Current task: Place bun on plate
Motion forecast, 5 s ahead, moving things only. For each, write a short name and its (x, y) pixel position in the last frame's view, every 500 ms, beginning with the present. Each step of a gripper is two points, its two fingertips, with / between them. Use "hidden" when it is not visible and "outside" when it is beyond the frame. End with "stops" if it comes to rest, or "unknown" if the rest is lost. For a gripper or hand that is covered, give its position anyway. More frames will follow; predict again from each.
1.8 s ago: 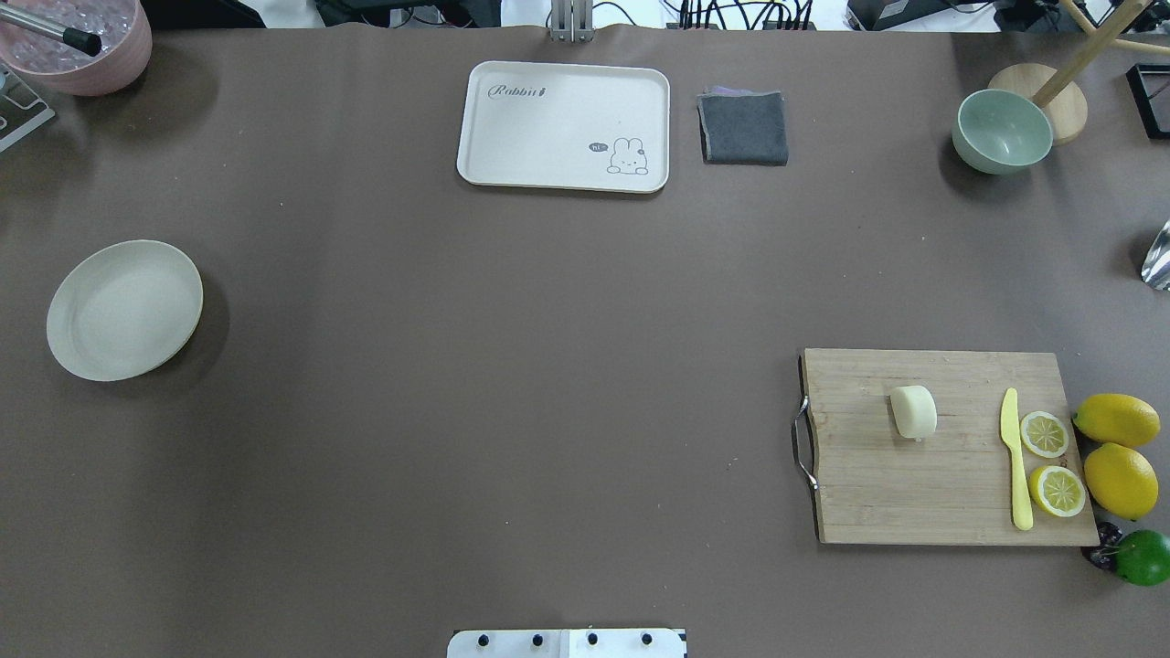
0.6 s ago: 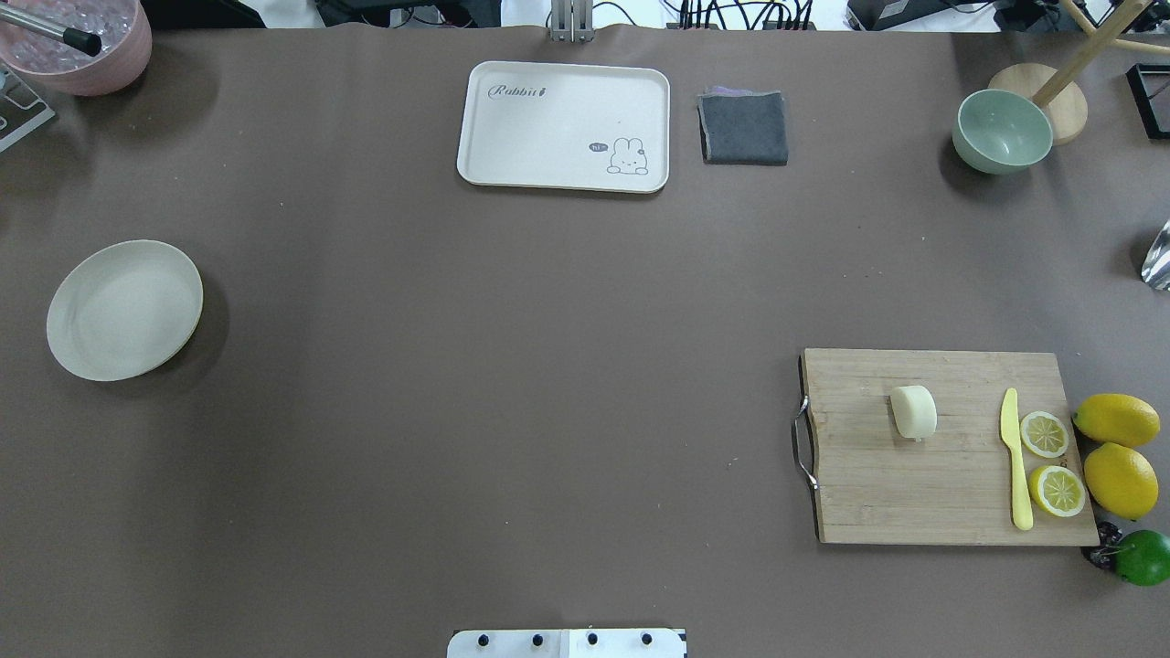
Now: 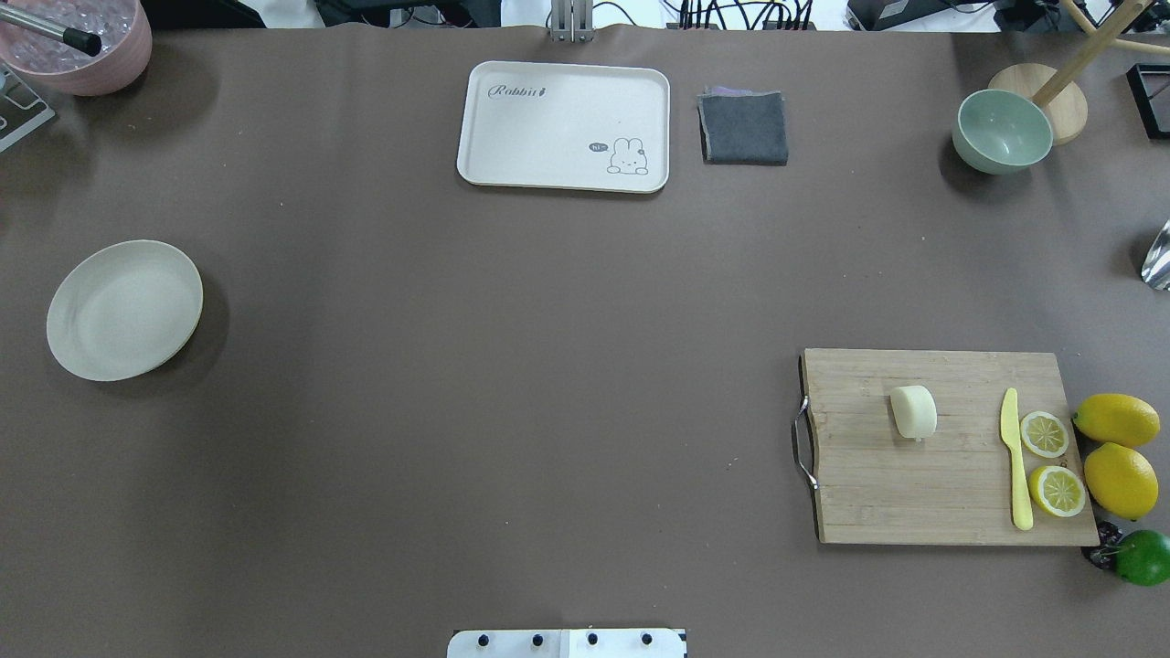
round cream plate: (124, 311) (124, 311) (124, 311) (124, 311) (126, 309) (141, 296) (155, 283) (253, 244) (435, 288) (530, 346) (561, 383)
robot's left gripper: outside outside (8, 218)/(58, 240) (43, 249)/(87, 271) (66, 269)/(103, 289) (90, 279)/(99, 284) (109, 244)/(112, 245) (193, 204)/(196, 205) (369, 260)/(372, 260) (474, 346)/(476, 346) (477, 347)/(498, 353)
robot's right gripper: outside outside outside outside outside outside outside outside outside (1165, 95)/outside (1157, 93)/outside

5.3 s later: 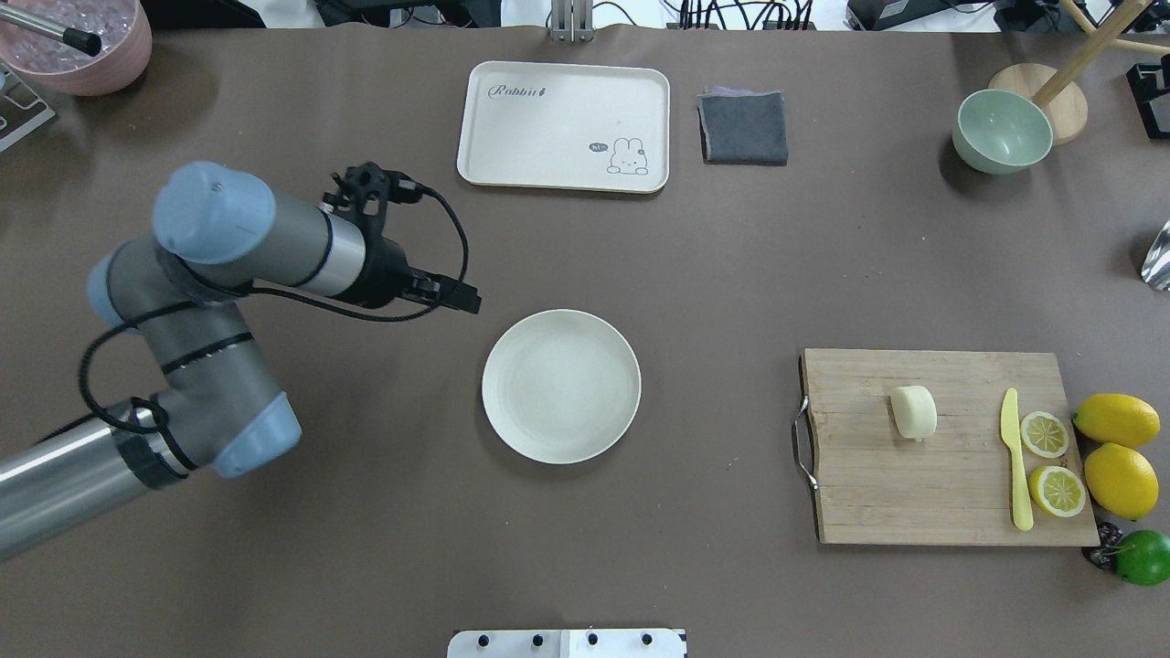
white steamed bun: (914, 411) (914, 411) (914, 411) (914, 411) (914, 411) (916, 411) (854, 342) (729, 290) (618, 316) (563, 359) (558, 382)
robot's left gripper: (425, 295)/(474, 306) (226, 183)/(278, 192) (104, 120)/(158, 134) (75, 104)/(132, 121) (69, 100)/(129, 118) (67, 100)/(129, 119) (63, 104)/(125, 122) (68, 108)/(129, 126) (65, 120)/(126, 135) (61, 129)/(122, 143) (57, 132)/(119, 146)
robot's right gripper: (1135, 96)/outside (979, 159)/(1046, 154) (893, 274)/(957, 269) (887, 367)/(950, 354) (891, 411)/(952, 394) (902, 410)/(923, 403) (848, 346)/(857, 343) (727, 286)/(733, 283) (609, 318)/(616, 314) (546, 367)/(551, 363) (535, 402)/(573, 377)

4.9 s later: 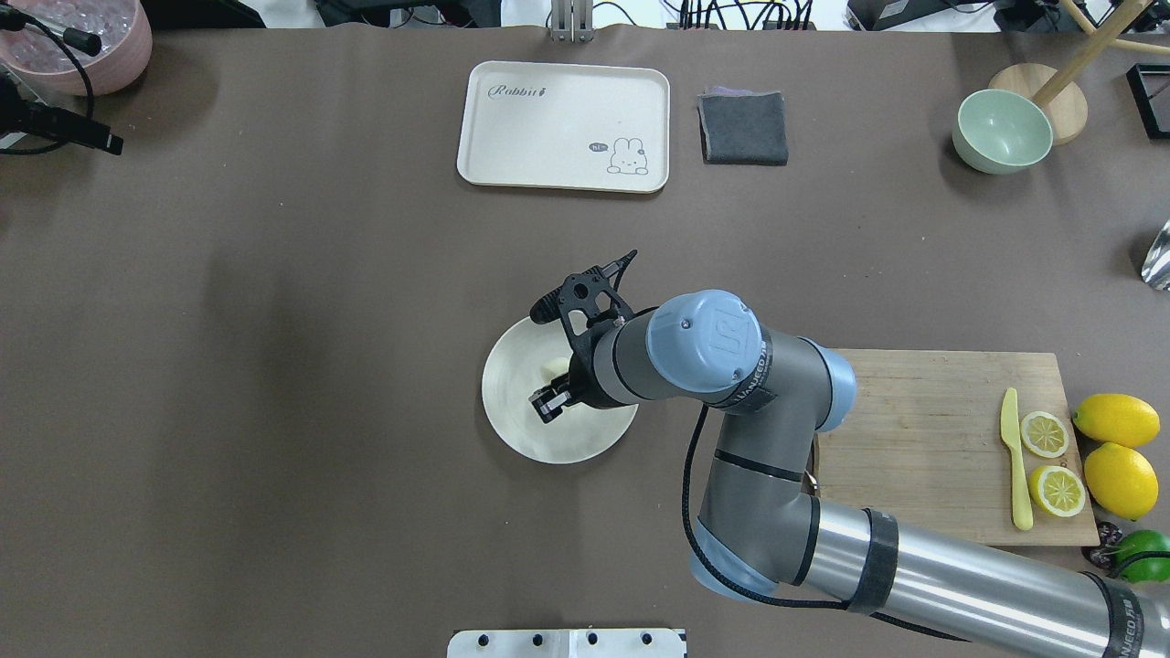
robot's left gripper: (58, 132)/(118, 146) (59, 129)/(120, 143) (51, 120)/(113, 134) outside/(29, 97) outside outside outside outside outside outside outside
robot's right gripper: (540, 398)/(566, 379) (524, 401)/(581, 365) (542, 354)/(601, 323) (653, 220)/(714, 202) (821, 122)/(885, 116) (992, 87)/(1061, 78) (1074, 72)/(1146, 59) (1130, 76)/outside outside outside outside

